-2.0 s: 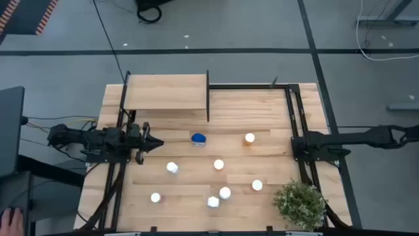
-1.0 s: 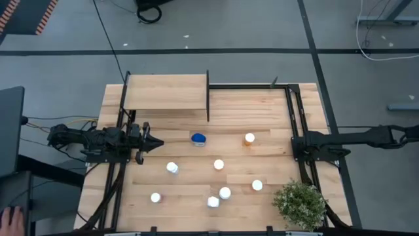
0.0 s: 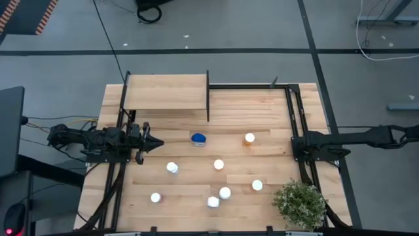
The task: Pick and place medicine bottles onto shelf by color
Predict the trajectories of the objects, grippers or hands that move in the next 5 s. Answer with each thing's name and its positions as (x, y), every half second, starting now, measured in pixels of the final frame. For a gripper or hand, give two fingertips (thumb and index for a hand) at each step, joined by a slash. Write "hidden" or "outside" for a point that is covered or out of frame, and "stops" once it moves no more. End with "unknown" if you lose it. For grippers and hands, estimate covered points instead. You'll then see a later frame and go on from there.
robot's left gripper: (164, 142)/(164, 144) (164, 143)/(164, 144) (162, 140)/(162, 141) (162, 139)/(161, 141) (161, 134)/(161, 135) (160, 131)/(160, 133) (158, 123)/(159, 126) (164, 119)/(166, 127) (172, 120)/(174, 129) stops
robot's right gripper: outside outside outside outside (307, 78)/(308, 76) (241, 103)/(242, 101) (233, 104)/(234, 102) (230, 119)/(232, 118) (230, 122)/(231, 121) (235, 142)/(240, 135) (205, 145)/(208, 134)

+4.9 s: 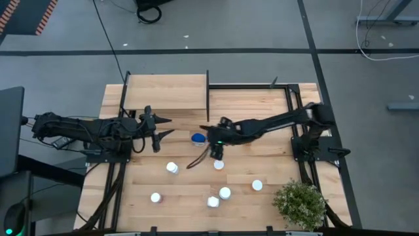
blue-lidded medicine jar: (198, 140) (198, 140) (198, 140) (195, 138) (191, 136) (190, 117) (191, 90) (202, 75) stops
hand on the right: outside outside outside outside outside outside outside outside (223, 235)/(228, 229) (229, 228)/(234, 219) (228, 227)/(235, 217)
robot's right gripper: (209, 145)/(213, 134) (200, 145)/(202, 134) (199, 145)/(202, 135) (198, 144)/(200, 135) (196, 141)/(198, 134) (189, 119)/(192, 112) (192, 91)/(195, 85) (195, 77)/(198, 73) (193, 78)/(196, 72) (199, 65)/(208, 57) (201, 58)/(211, 52)

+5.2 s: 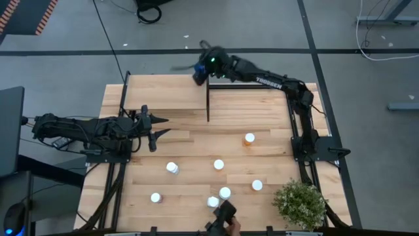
hand on the right: (227, 229)/(234, 218) (225, 231)/(232, 219) (226, 228)/(234, 217) (223, 227)/(229, 216) (221, 226)/(227, 216) (219, 223)/(225, 213) (218, 219)/(225, 209) (219, 217)/(227, 205) (222, 217)/(229, 205) (225, 217)/(233, 205) (221, 216)/(229, 203)
robot's right gripper: (196, 69)/(204, 62) (194, 71)/(204, 61) (196, 72)/(206, 63) (194, 76)/(203, 67) (195, 76)/(202, 67) (194, 78)/(198, 71) stops

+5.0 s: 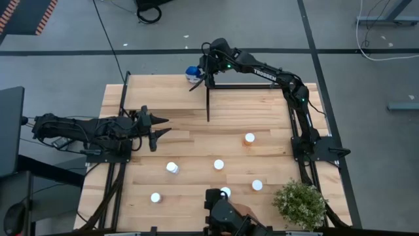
hand on the right: (221, 216)/(228, 203) (223, 213)/(231, 200) (224, 216)/(232, 205) (221, 218)/(229, 207) (225, 212)/(234, 199) (225, 208)/(234, 194) (223, 206)/(232, 192) (223, 209)/(232, 195) (225, 212)/(234, 199) outside outside
robot's left gripper: (169, 120)/(171, 128) (169, 120)/(171, 128) (169, 120)/(171, 128) (169, 120)/(171, 128) (169, 120)/(172, 128) (170, 119)/(172, 127) (170, 119)/(172, 127) (170, 119)/(172, 127) (170, 119)/(172, 127) (171, 130)/(172, 139) (172, 142)/(171, 155)
robot's right gripper: (196, 77)/(197, 68) (198, 75)/(200, 66) (194, 65)/(197, 56) (188, 63)/(192, 54) (195, 67)/(198, 60) (198, 60)/(203, 52) (197, 63)/(201, 55) (197, 68)/(201, 61) (200, 68)/(204, 61) (202, 87)/(205, 78) (201, 132)/(202, 122)

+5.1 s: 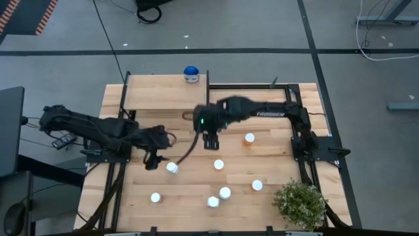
white medicine bottle: (172, 168) (173, 168) (175, 168) hidden hidden hidden (161, 90) (163, 91) (167, 92) (167, 87) (168, 82)
robot's left gripper: (171, 148)/(169, 161) (171, 162)/(167, 174) (174, 162)/(170, 174) (174, 161)/(171, 172) (170, 157)/(169, 165) (171, 124)/(171, 133) (163, 92)/(164, 100) (164, 88)/(166, 95) (165, 86)/(167, 95) (167, 78)/(169, 87) (165, 75)/(167, 82)
robot's right gripper: (203, 137)/(204, 127) (214, 150)/(216, 140) (215, 155)/(217, 145) (215, 155)/(217, 145) (216, 155)/(218, 145) (216, 156)/(218, 146) (214, 157)/(216, 146) (211, 158)/(213, 148) stops

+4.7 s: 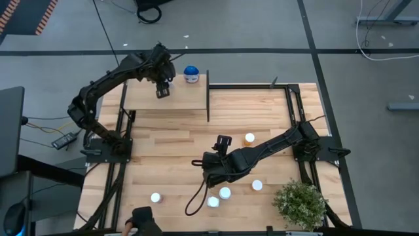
white medicine bottle: (167, 84) (169, 80) (169, 81) (170, 83) (188, 95) (192, 96) (192, 90) stops
hand on the left: (136, 231)/(130, 223) (136, 222)/(132, 214) (136, 227)/(132, 220) (136, 232)/(133, 226) outside outside (169, 235)/(164, 229) (172, 234)/(166, 227) (170, 233)/(164, 226) outside outside
robot's left gripper: (166, 78)/(168, 85) (167, 74)/(169, 81) (167, 71)/(169, 78) (169, 81)/(171, 88) (186, 90)/(186, 98) (191, 91)/(192, 98) (191, 85)/(192, 93) (193, 85)/(194, 93) (192, 84)/(193, 93) (189, 77)/(191, 89) (180, 91)/(182, 102)
robot's right gripper: (211, 158)/(213, 148) (211, 158)/(213, 148) (211, 158)/(213, 148) (211, 162)/(213, 151) (211, 162)/(213, 152) (212, 166)/(214, 156) (212, 166)/(214, 156) (212, 166)/(214, 156) (212, 166)/(214, 156) (212, 167)/(214, 156) (215, 172)/(216, 161)

